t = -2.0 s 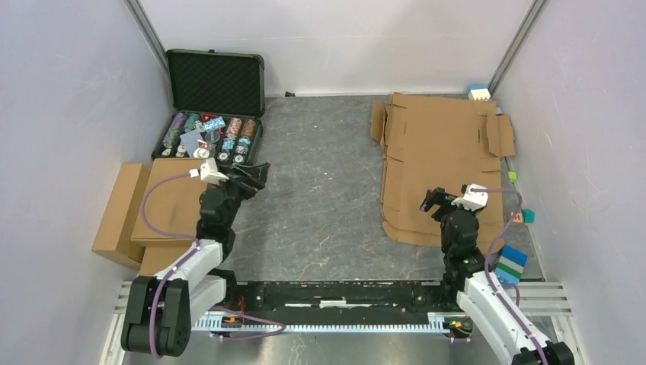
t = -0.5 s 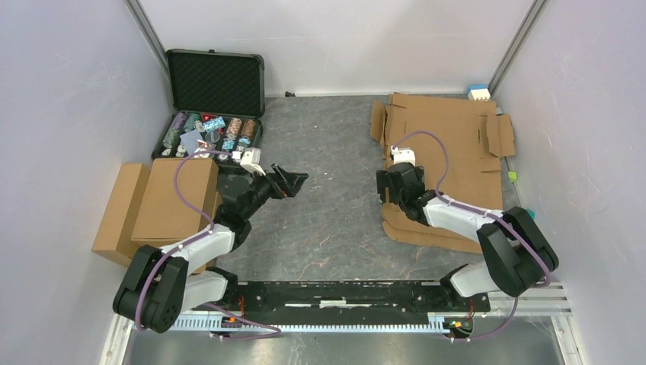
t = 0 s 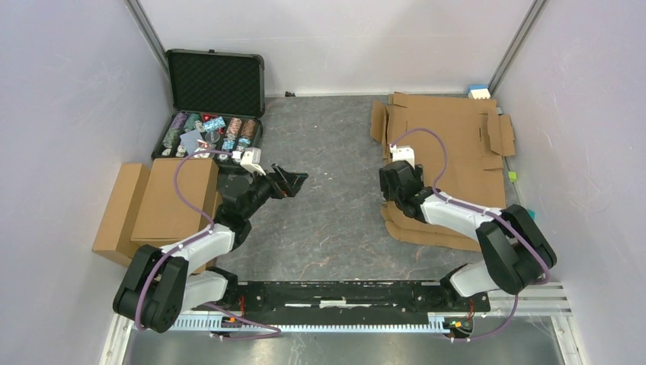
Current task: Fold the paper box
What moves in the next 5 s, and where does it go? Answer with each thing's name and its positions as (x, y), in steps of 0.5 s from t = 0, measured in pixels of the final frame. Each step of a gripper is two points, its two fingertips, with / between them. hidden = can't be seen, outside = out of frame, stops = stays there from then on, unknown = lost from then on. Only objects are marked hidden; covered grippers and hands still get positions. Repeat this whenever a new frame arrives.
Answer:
flat brown cardboard box blank: (444, 161) (447, 161) (454, 159) (457, 156) (456, 157) (427, 159) (343, 155) (343, 159) stops
robot's left gripper: (288, 174)/(306, 174) (288, 174)/(306, 174) (288, 174)/(306, 174) (288, 175)/(306, 175) (288, 174)/(306, 174) (278, 173)/(296, 170) (279, 179)/(297, 174) (261, 184)/(282, 174) (257, 188)/(277, 177) (266, 186)/(280, 179) (275, 184)/(276, 184)
robot's right gripper: (390, 188)/(413, 186) (402, 186)/(414, 185) (411, 190)/(420, 190) (405, 191)/(424, 190) (423, 192)/(423, 192) (399, 180)/(399, 180) (360, 215)/(368, 207) (379, 203)/(400, 196) (404, 199)/(430, 205) (392, 202)/(410, 207) (391, 200)/(401, 203)

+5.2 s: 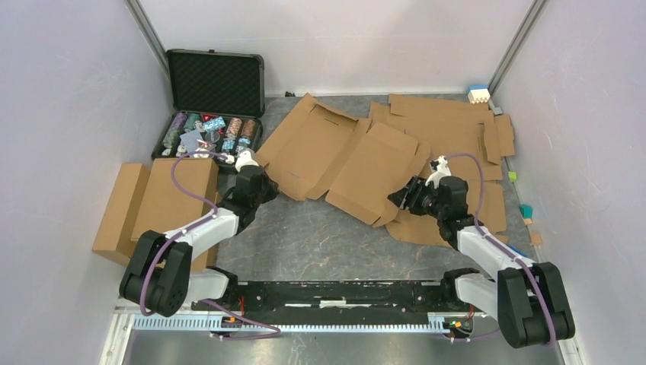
flat brown cardboard box blank: (342, 160) (343, 159) (345, 156) (348, 154) (348, 156) (351, 157) (355, 157) (363, 157) (372, 159) (377, 161) (377, 161)
robot's left gripper: (276, 184)/(276, 184) (280, 182)/(280, 182) (274, 178)/(288, 173) (261, 177)/(282, 169) (266, 184)/(286, 176) (280, 170)/(280, 170) (284, 172)/(284, 172) (298, 173)/(298, 173) stops
robot's right gripper: (389, 196)/(400, 199) (388, 195)/(400, 198) (413, 187)/(413, 187) (425, 176)/(425, 176) (429, 180)/(429, 180) (425, 185)/(425, 185) (415, 181)/(428, 178) (412, 181)/(439, 179) (425, 151)/(455, 153) (456, 140)/(483, 149) (452, 137)/(472, 146)

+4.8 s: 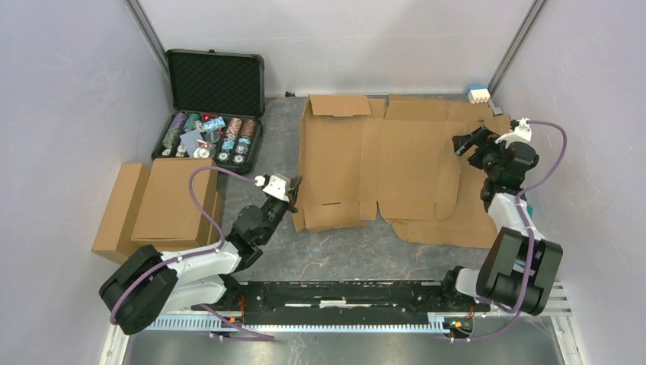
flat brown cardboard box blank: (378, 161) (374, 160) (368, 158) (356, 162) (348, 169) (349, 170) (353, 171) (365, 173) (375, 175) (383, 179) (385, 180)
robot's left gripper: (301, 175)/(301, 175) (301, 176)/(301, 176) (297, 174)/(297, 174) (281, 172)/(291, 174) (262, 172)/(283, 172) (248, 163)/(270, 158) (272, 152)/(277, 151) (293, 158)/(293, 158) (299, 174)/(299, 174) stops
robot's right gripper: (455, 137)/(476, 147) (442, 134)/(457, 140) (436, 131)/(436, 131) (434, 143)/(434, 143) (435, 158)/(435, 158) (437, 159)/(437, 159) (436, 161)/(436, 161) (438, 153)/(438, 153) (429, 167)/(456, 163) (426, 178)/(455, 170) (453, 162)/(486, 163)

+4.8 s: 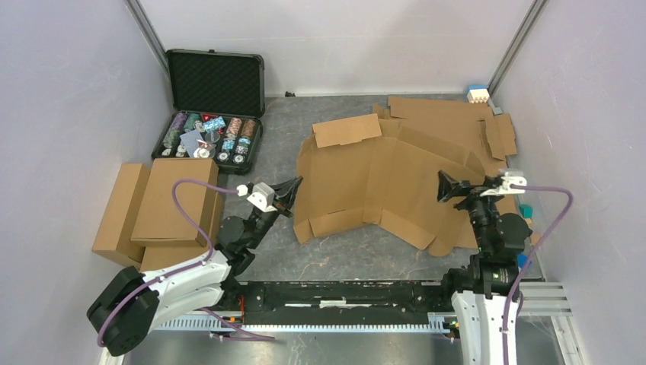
flat brown cardboard box blank: (385, 180) (385, 180) (385, 181) (389, 183) (390, 185) (393, 186) (384, 182) (371, 177) stops
robot's left gripper: (301, 176)/(301, 176) (300, 176)/(300, 176) (299, 176)/(299, 176) (299, 176)/(299, 176) (299, 175)/(299, 175) (299, 175)/(299, 175) (288, 176)/(294, 178) (278, 191)/(296, 193) (280, 208)/(301, 207) (291, 223)/(307, 221) (298, 220)/(310, 218)
robot's right gripper: (441, 170)/(472, 169) (423, 165)/(449, 151) (382, 189)/(399, 176) (347, 228)/(363, 212) (345, 250)/(357, 232) (330, 254)/(340, 235) (334, 249)/(342, 236) (337, 248)/(345, 236) (338, 249)/(347, 236) (339, 252)/(352, 232) (352, 224)/(372, 207)

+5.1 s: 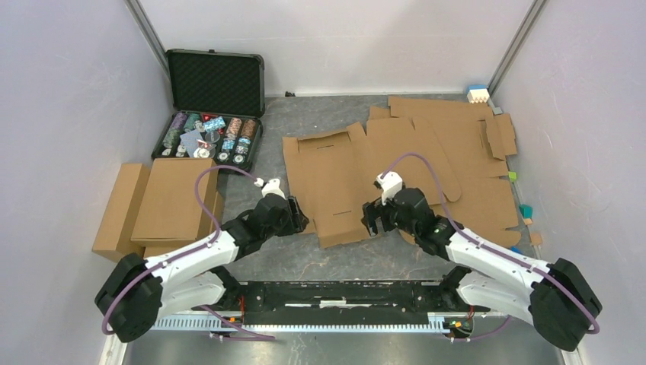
flat brown cardboard box blank: (367, 173) (367, 173) (369, 173) (370, 170) (370, 166) (370, 161) (373, 156) stops
robot's left gripper: (292, 222)/(307, 219) (290, 231)/(310, 228) (302, 227)/(318, 224) (305, 217)/(318, 214) (305, 210)/(315, 207) (306, 204)/(311, 203) (303, 197)/(309, 195) (307, 190)/(307, 190) (309, 186)/(309, 186) stops
robot's right gripper: (362, 219)/(385, 205) (369, 218)/(393, 213) (361, 217)/(383, 215) (356, 203)/(377, 202) (355, 195)/(376, 192) (357, 185)/(375, 183) (375, 183)/(375, 183) (376, 182)/(376, 182) (376, 182)/(376, 182) (376, 180)/(376, 180) (379, 175)/(379, 175)

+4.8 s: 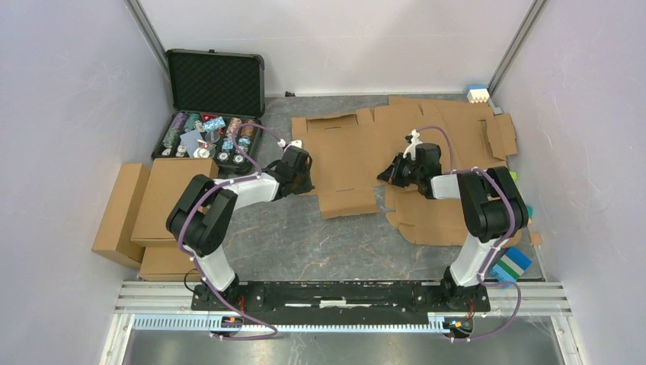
flat brown cardboard box blank: (373, 154) (372, 154) (371, 153) (370, 152) (370, 152) (370, 152) (370, 154) (356, 152) (359, 158) stops
robot's left gripper: (311, 187)/(311, 187) (309, 189)/(309, 189) (306, 187)/(306, 187) (298, 186)/(303, 185) (282, 178)/(296, 173) (298, 173)/(305, 168) (306, 169)/(306, 169) (289, 167)/(289, 167) (285, 177)/(285, 177) (285, 174)/(285, 174) (287, 171)/(287, 171)
robot's right gripper: (379, 177)/(379, 177) (378, 174)/(378, 174) (378, 174)/(378, 174) (380, 174)/(380, 174) (380, 176)/(380, 176) (379, 176)/(379, 176) (374, 178)/(376, 178) (376, 167)/(394, 166) (419, 148)/(444, 154) (419, 148)/(430, 150) (410, 147)/(411, 147)

